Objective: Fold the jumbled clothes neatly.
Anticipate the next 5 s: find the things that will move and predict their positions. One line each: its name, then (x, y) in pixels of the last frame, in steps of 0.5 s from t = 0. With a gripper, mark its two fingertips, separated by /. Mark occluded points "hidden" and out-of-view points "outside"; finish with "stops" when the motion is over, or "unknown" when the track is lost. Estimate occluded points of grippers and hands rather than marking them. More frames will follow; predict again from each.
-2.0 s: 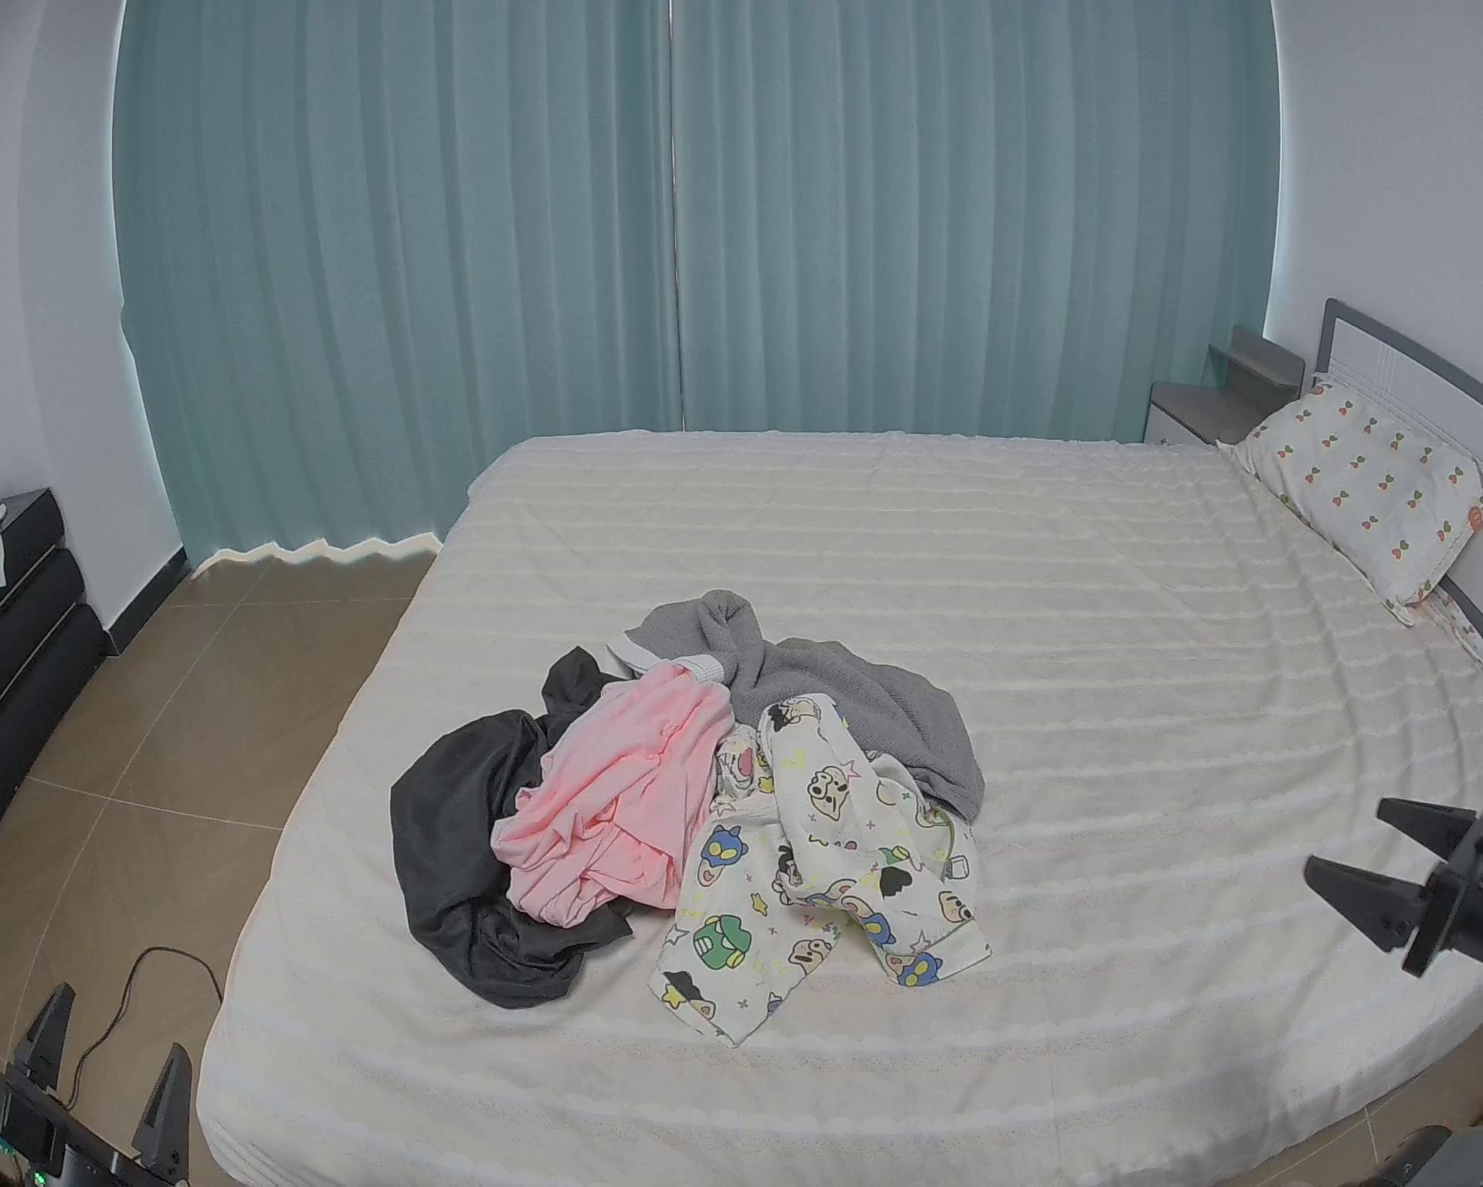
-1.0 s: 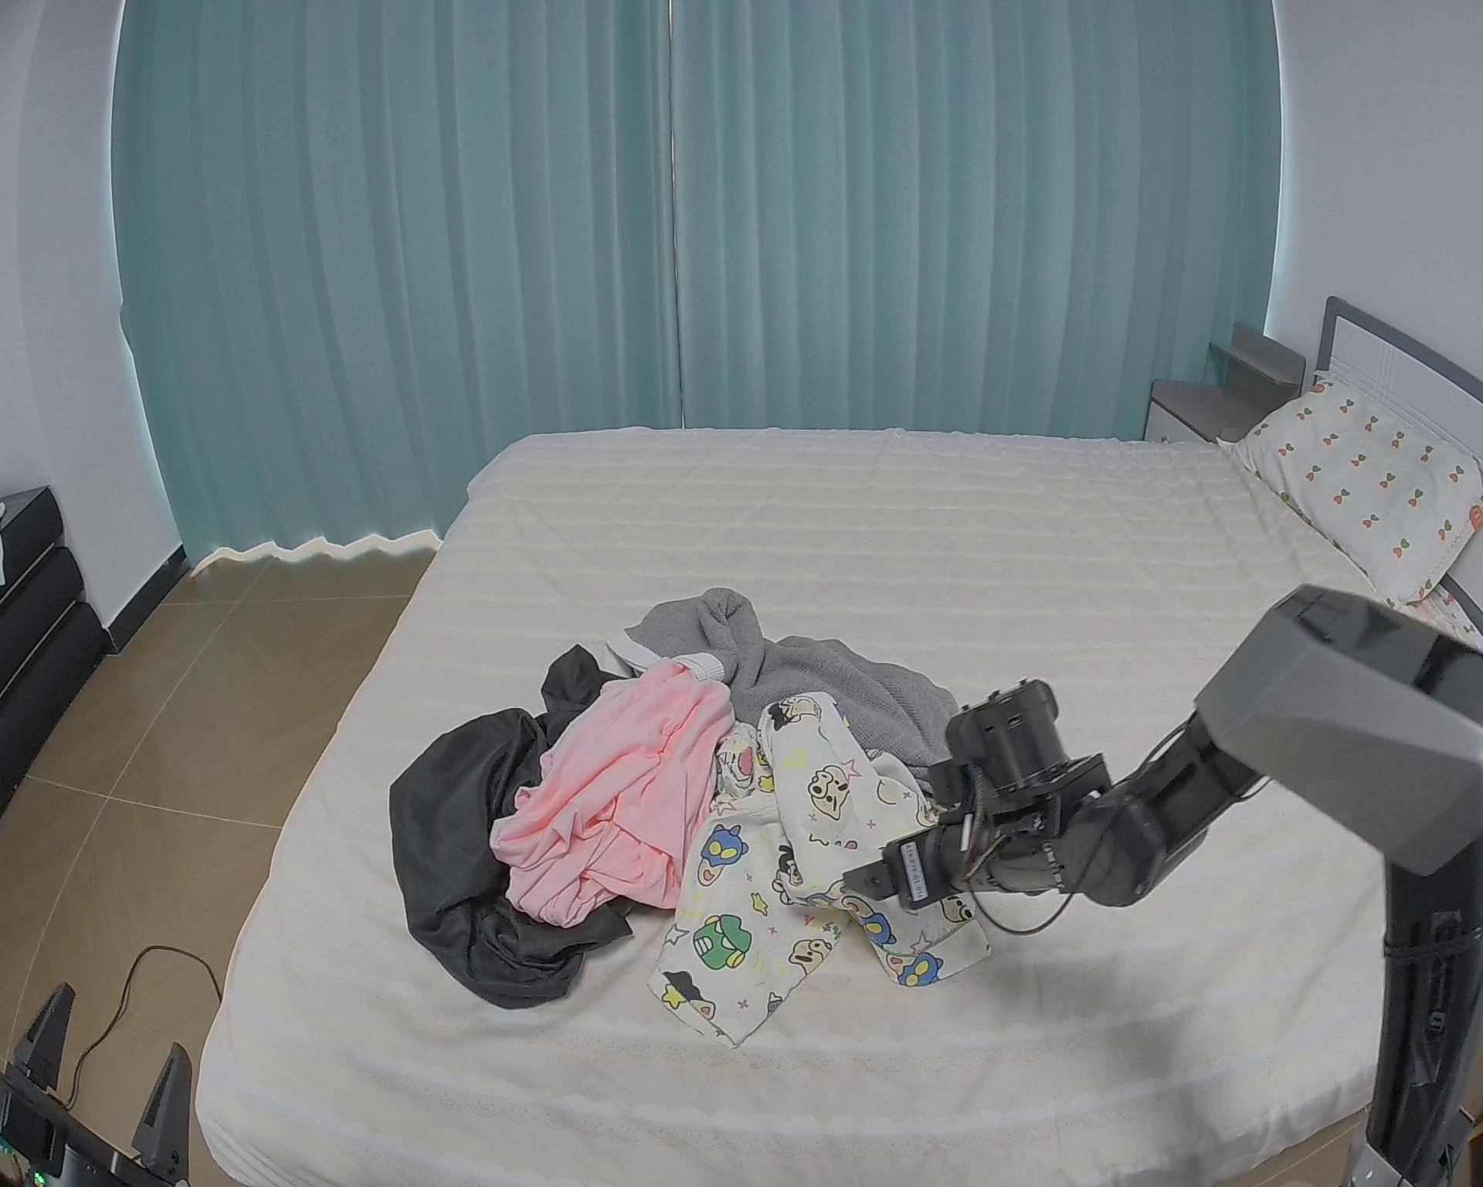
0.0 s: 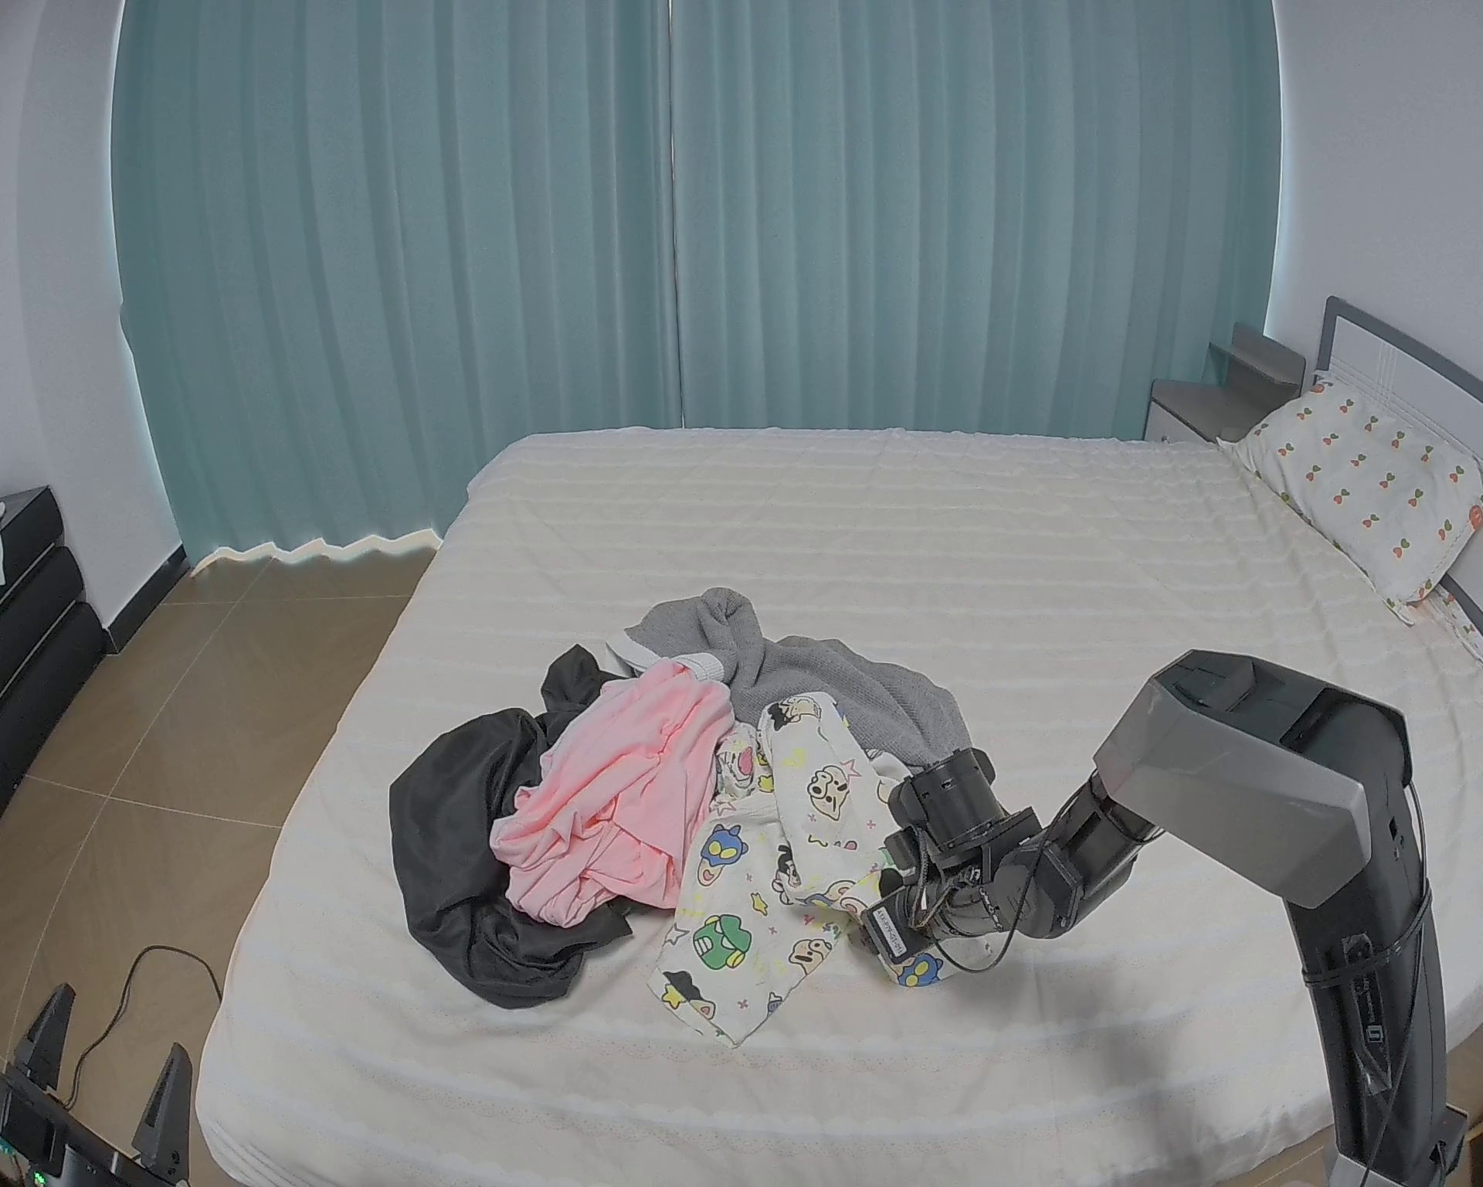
white cartoon-print pajama shirt: (813, 862) (812, 854) (812, 845) (811, 824) (811, 785) (811, 747) (825, 723) (833, 719) (845, 715) (855, 736) (854, 757)
robot's left gripper: (72, 988)/(177, 1046) (72, 988)/(177, 1046) (68, 985)/(178, 1047) (46, 869)/(122, 961) (384, 882)/(474, 1032) (552, 730)/(698, 799) (623, 710)/(772, 743) (579, 767)/(709, 801) (601, 813)/(721, 849) (641, 853)/(646, 854) (496, 658)/(502, 657)
robot's right gripper: (864, 925)/(920, 893) (900, 906)/(904, 903) (929, 790)/(934, 788) (917, 619)/(922, 617) (830, 424)/(837, 424) (797, 383)/(803, 382) (791, 365)/(798, 365) (806, 366)/(813, 366) (828, 362)/(835, 362) (874, 396)/(880, 397) (1064, 518)/(1068, 519)

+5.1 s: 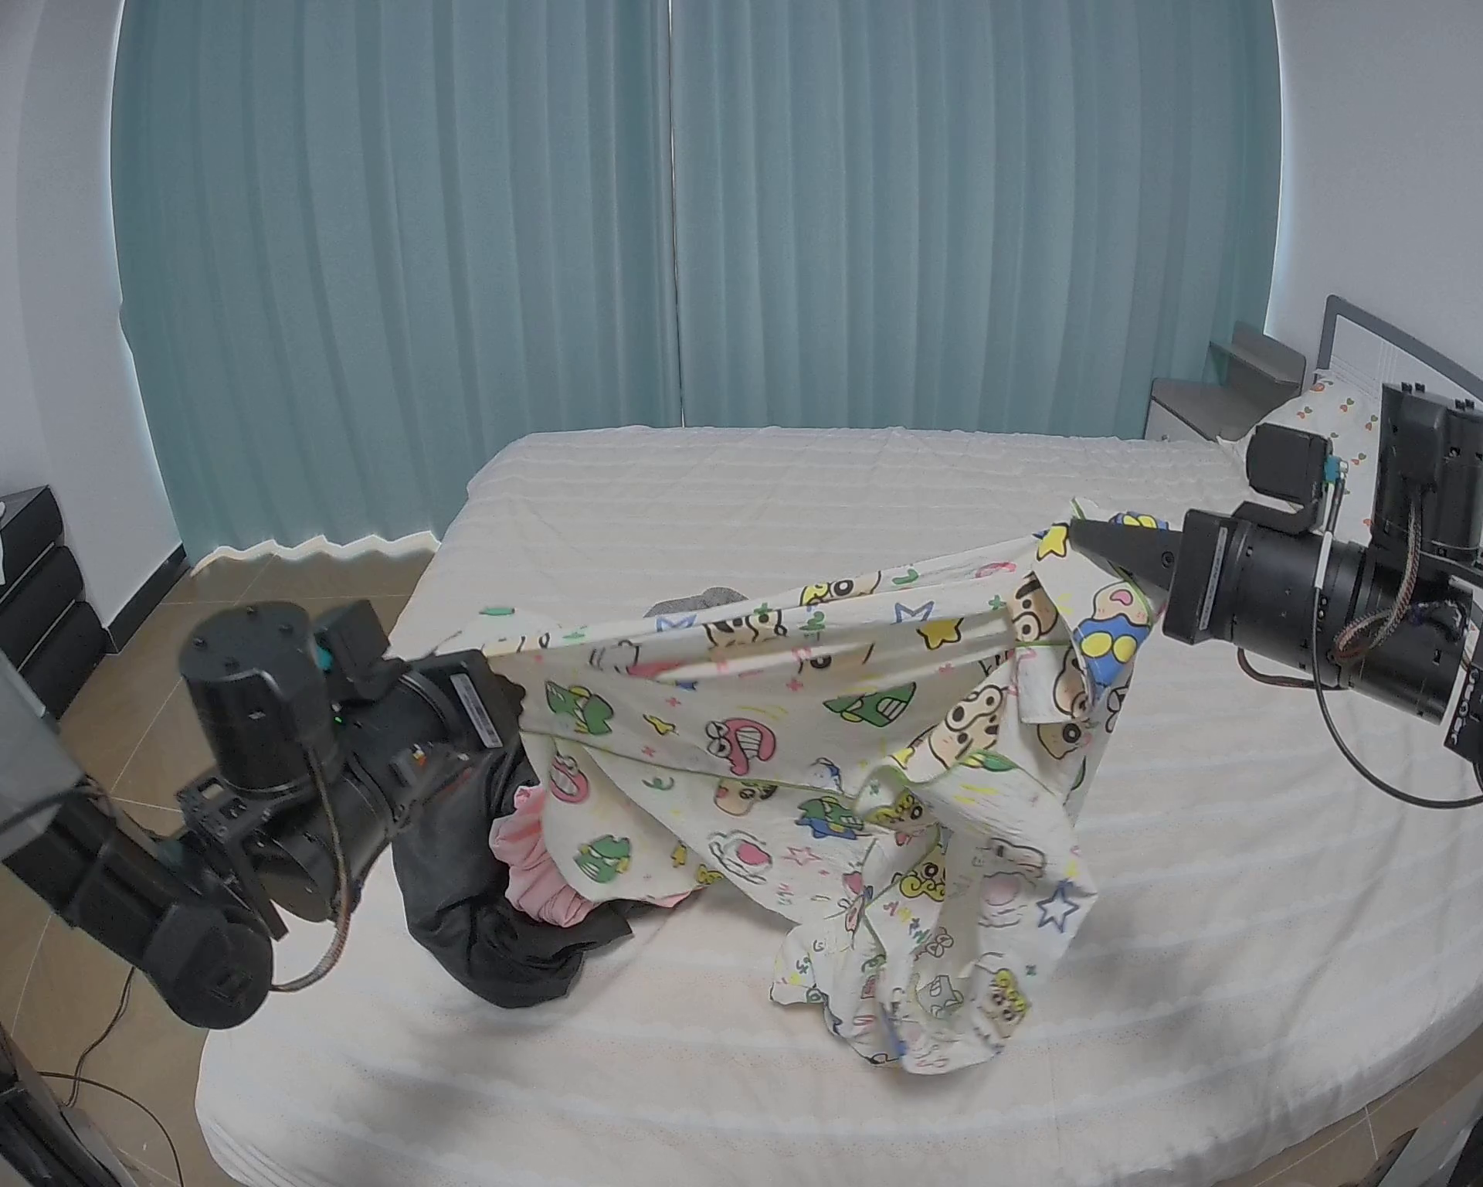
white cartoon-print pajama shirt: (853, 760) (866, 692) (877, 639) (884, 647) (891, 655) (898, 662) (907, 667) (915, 673) (923, 680) (928, 692) (935, 699)
robot's left gripper: (460, 611)/(465, 610) (372, 478)/(379, 476) (378, 510)/(385, 509) (377, 535)/(383, 534) (376, 542)/(382, 541) (381, 542)/(388, 541) (398, 545)/(405, 544) (408, 546)/(415, 545) (415, 549)/(421, 548) (422, 553)/(428, 552) (432, 555)/(439, 554)
robot's right gripper: (1088, 536)/(1092, 537) (1165, 359)/(1169, 361) (1214, 285)/(1217, 289) (1227, 274)/(1229, 279) (1246, 262)/(1247, 267) (1246, 272)/(1248, 277) (1248, 277)/(1250, 282) (1252, 276)/(1254, 281) (1253, 273)/(1254, 278) (1245, 312)/(1247, 316) (1265, 306)/(1266, 310)

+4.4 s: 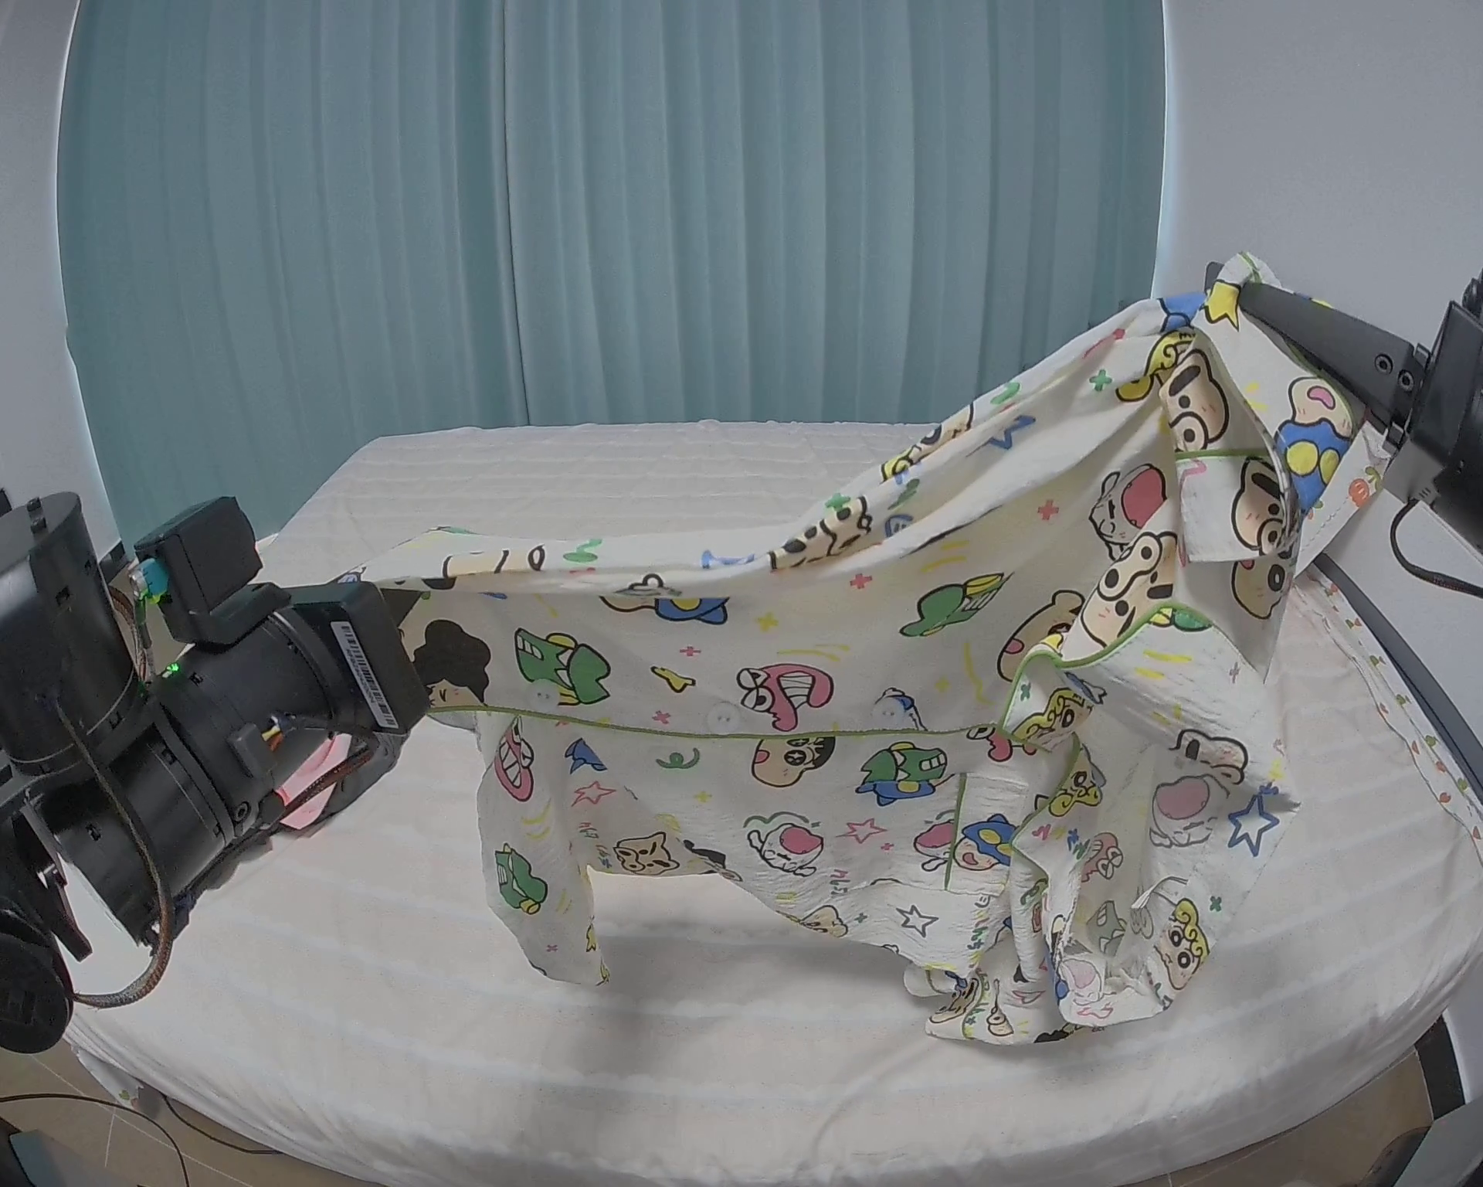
white cartoon-print pajama shirt: (927, 691) (934, 698) (940, 704) (951, 724) (962, 755) (966, 797) (965, 831) (948, 838) (931, 845) (916, 854) (906, 869)
robot's left gripper: (422, 553)/(428, 552) (430, 557)/(437, 557) (438, 566)/(445, 565) (442, 589)/(449, 589) (426, 647)/(433, 648) (428, 713)/(435, 714) (417, 713)/(424, 715) (459, 768)/(466, 769) (517, 740)/(524, 741) (559, 730)/(565, 730) (601, 729)/(606, 729)
robot's right gripper: (1246, 303)/(1247, 307) (1261, 311)/(1262, 315) (1274, 304)/(1274, 309) (1295, 311)/(1295, 315) (1331, 372)/(1330, 376) (1321, 526)/(1319, 528) (1361, 516)/(1359, 518) (1286, 522)/(1286, 524) (1178, 512)/(1180, 515) (1125, 518)/(1128, 520) (1087, 535)/(1089, 537)

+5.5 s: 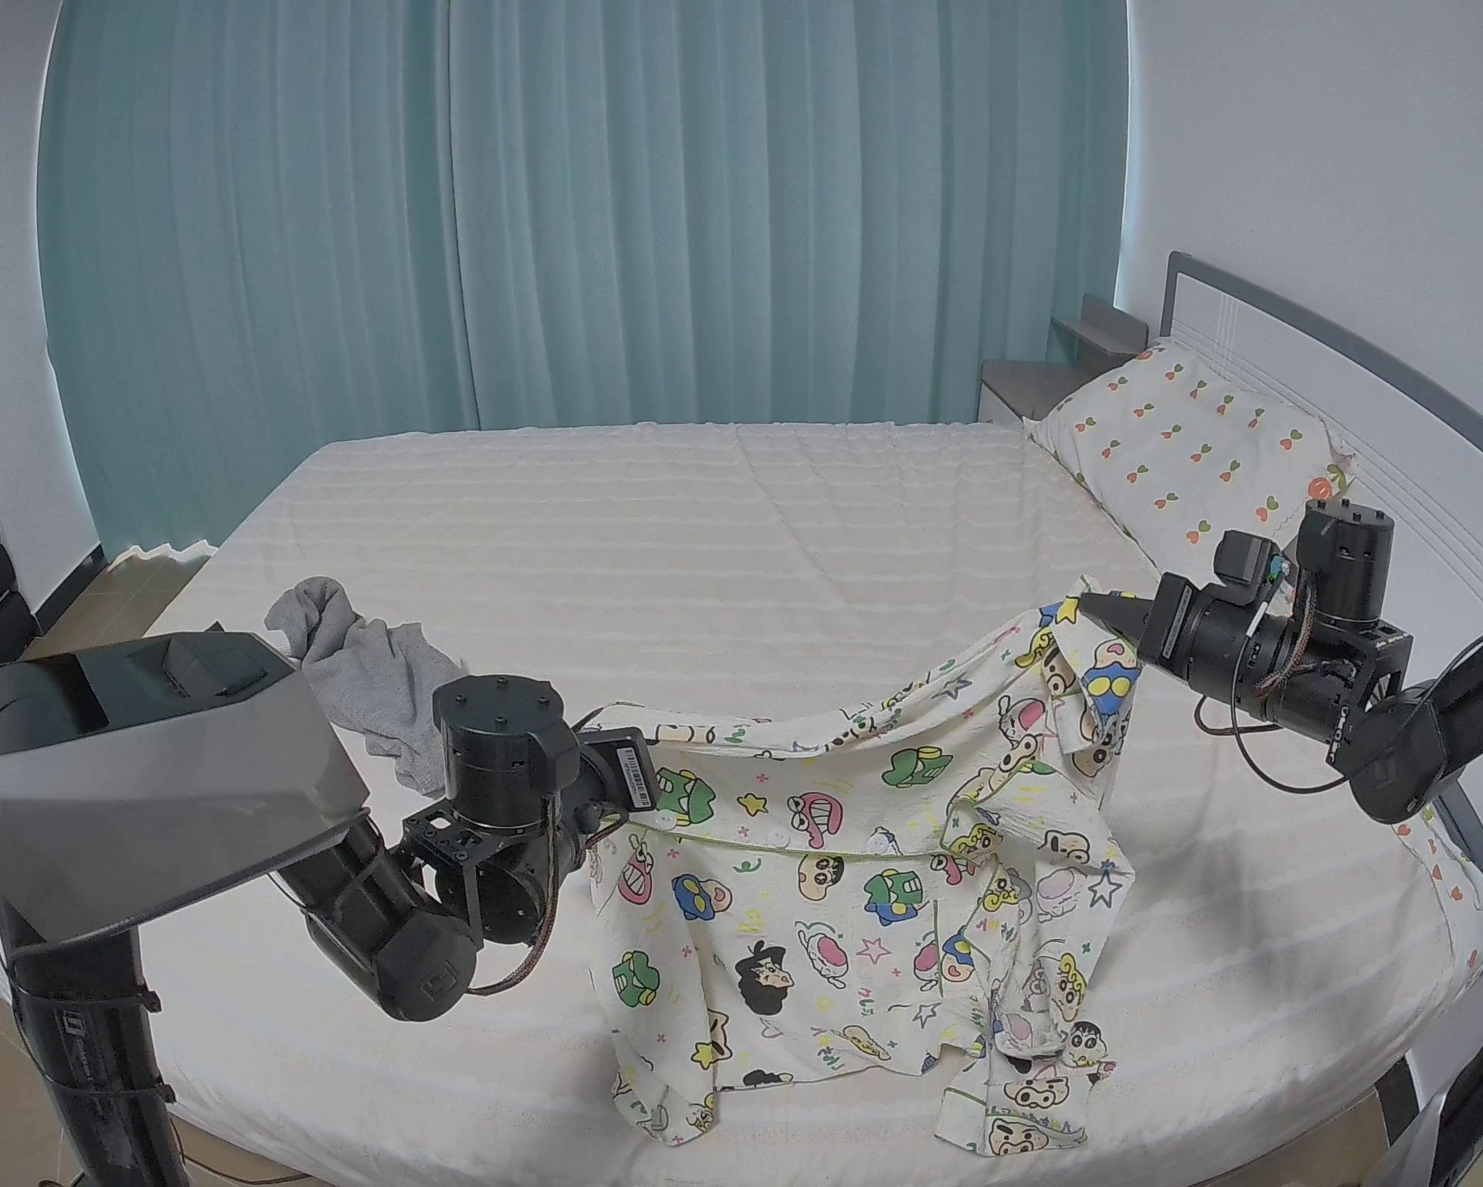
white cartoon-print pajama shirt: (885, 881) (860, 886) (850, 895) (847, 895) (845, 900) (844, 908) stops
robot's left gripper: (600, 717)/(606, 716) (616, 682)/(621, 681) (628, 675)/(633, 674) (613, 675)/(623, 674) (548, 694)/(643, 671) (486, 683)/(575, 656) (466, 711)/(555, 684) (452, 757)/(544, 710) (453, 831)/(539, 763) (451, 847)/(537, 780) (451, 847)/(537, 780)
robot's right gripper: (1086, 609)/(1089, 611) (1064, 660)/(1067, 662) (1058, 688)/(1060, 690) (1036, 679)/(1039, 681) (1002, 636)/(1055, 680) (1039, 617)/(1091, 669) (1082, 627)/(1132, 680) (1099, 759)/(1155, 787) (1064, 846)/(1125, 854) (1049, 877)/(1110, 880) (1040, 892)/(1102, 896)

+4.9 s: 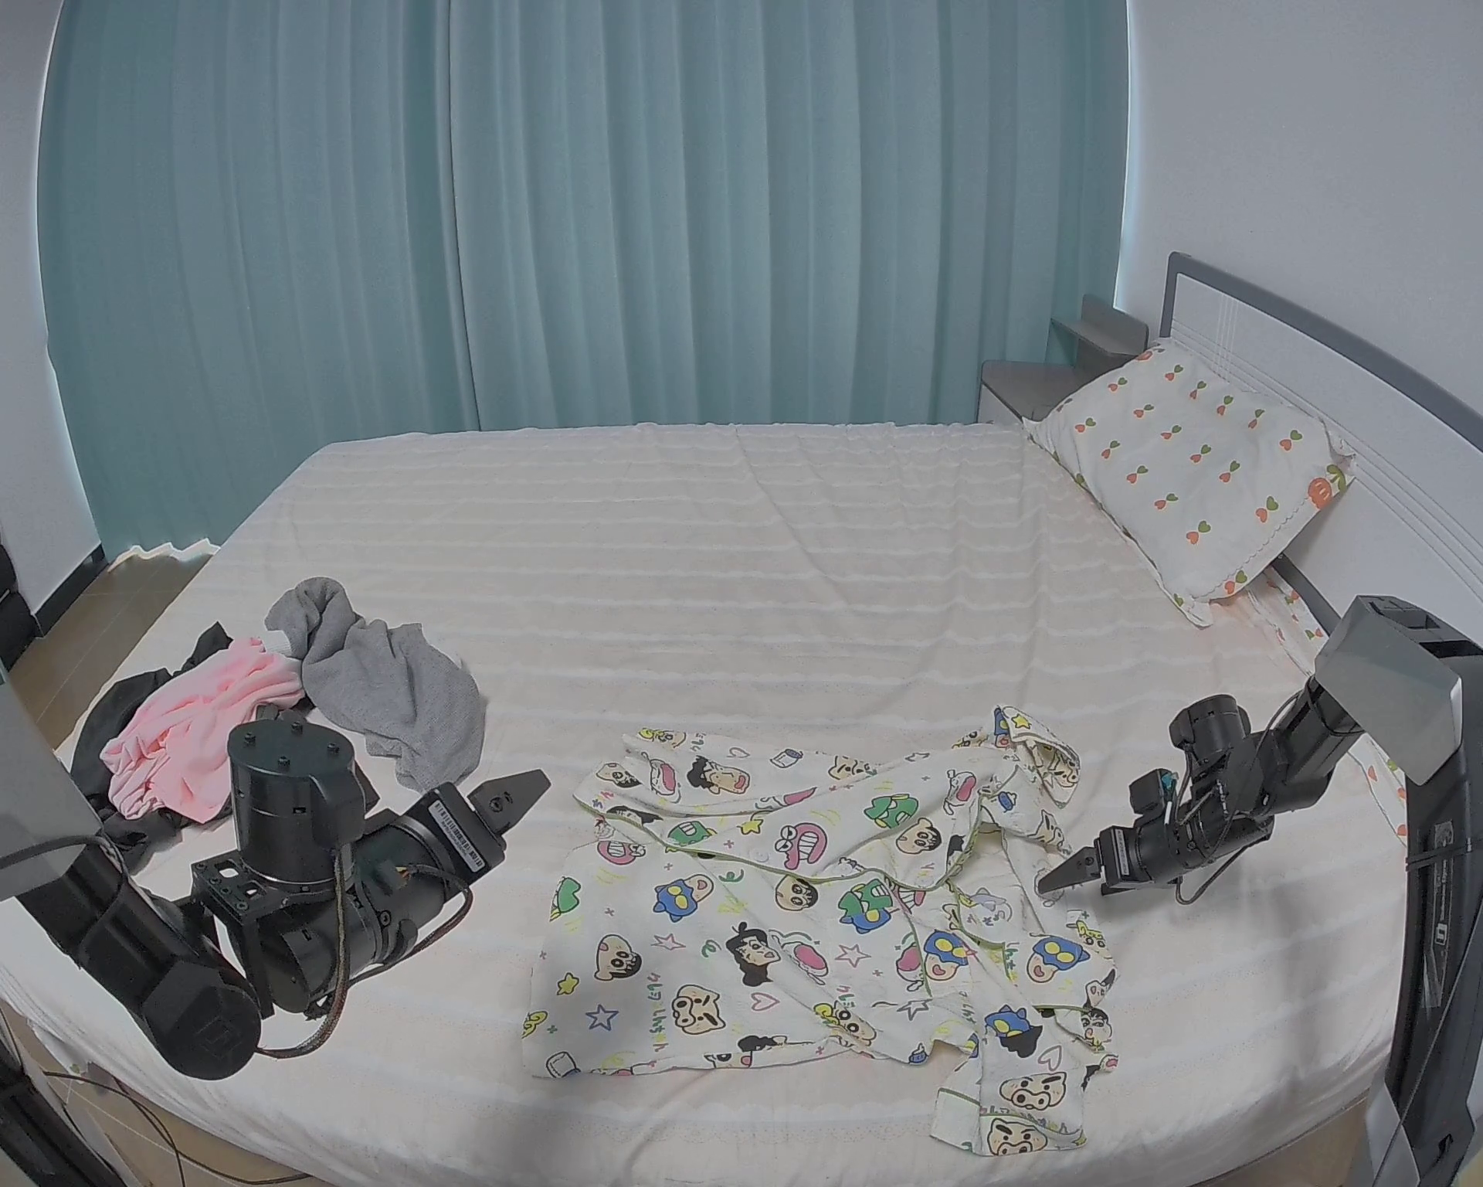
white cartoon-print pajama shirt: (843, 913) (843, 913) (843, 913) (843, 913) (850, 913) (862, 912) (871, 911) (875, 911) (879, 903) (881, 866) (883, 842)
robot's left gripper: (451, 848)/(537, 780) (448, 842)/(534, 773) (445, 835)/(531, 765) (441, 828)/(527, 757) (441, 820)/(525, 748) (443, 826)/(528, 756) (451, 835)/(538, 768) (467, 897)/(566, 847) (484, 956)/(589, 917) (507, 1014)/(610, 974) (529, 979)/(619, 920)
robot's right gripper: (1042, 888)/(1103, 892) (1029, 881)/(1090, 887) (1025, 870)/(1086, 875) (1058, 880)/(1061, 880) (1098, 860)/(1101, 860) (1184, 829)/(1187, 829) (1213, 811)/(1216, 812) (1208, 802)/(1244, 808) (1184, 820)/(1247, 840) (1190, 852)/(1255, 864) (1180, 874)/(1244, 883)

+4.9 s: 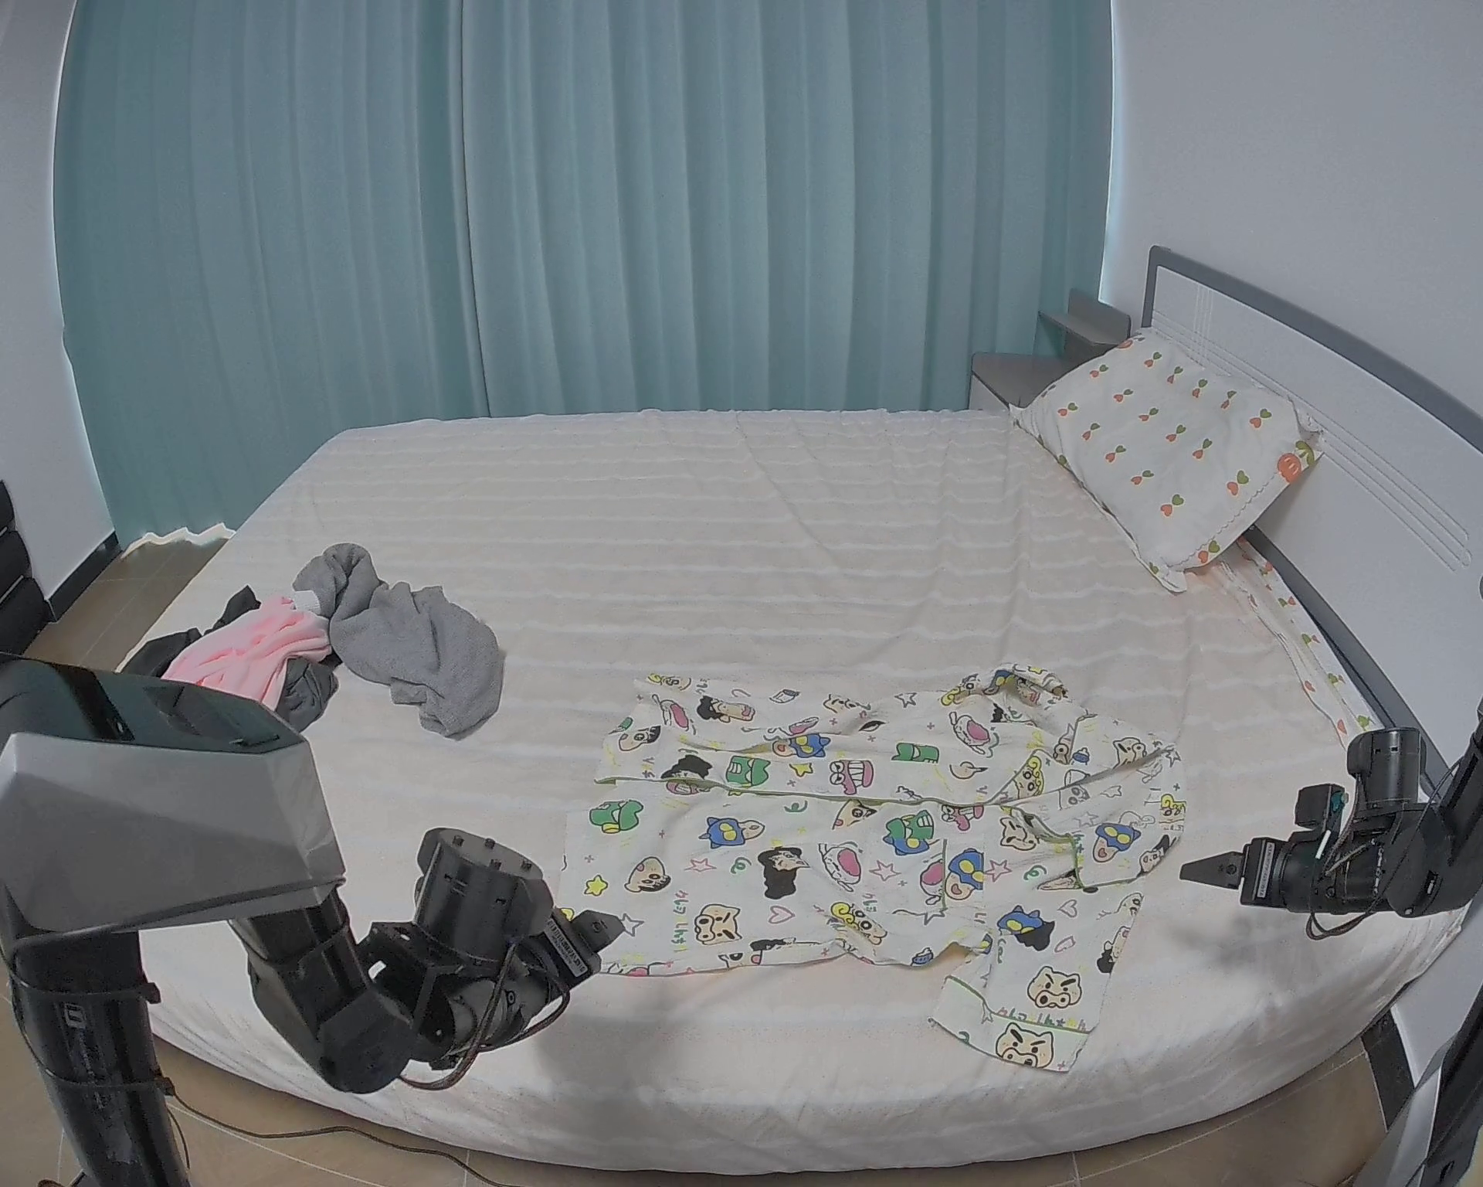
robot's left gripper: (524, 985)/(613, 926) (527, 958)/(626, 914) (557, 969)/(660, 935) (541, 971)/(644, 943) (575, 950)/(635, 933) (564, 958)/(569, 956) (531, 955)/(535, 953) (523, 952)/(528, 950) (527, 946)/(531, 944) (526, 946)/(531, 945) (517, 958)/(522, 956)
robot's right gripper: (1183, 872)/(1247, 883) (1169, 882)/(1235, 887) (1164, 892)/(1228, 896) (1160, 891)/(1224, 893) (1154, 903)/(1216, 903) (1095, 961)/(1165, 961) (1056, 1000)/(1134, 993) (1046, 999)/(1128, 991) (1029, 974)/(1112, 964) (1064, 980)/(1081, 976) (1095, 989)/(1099, 988)

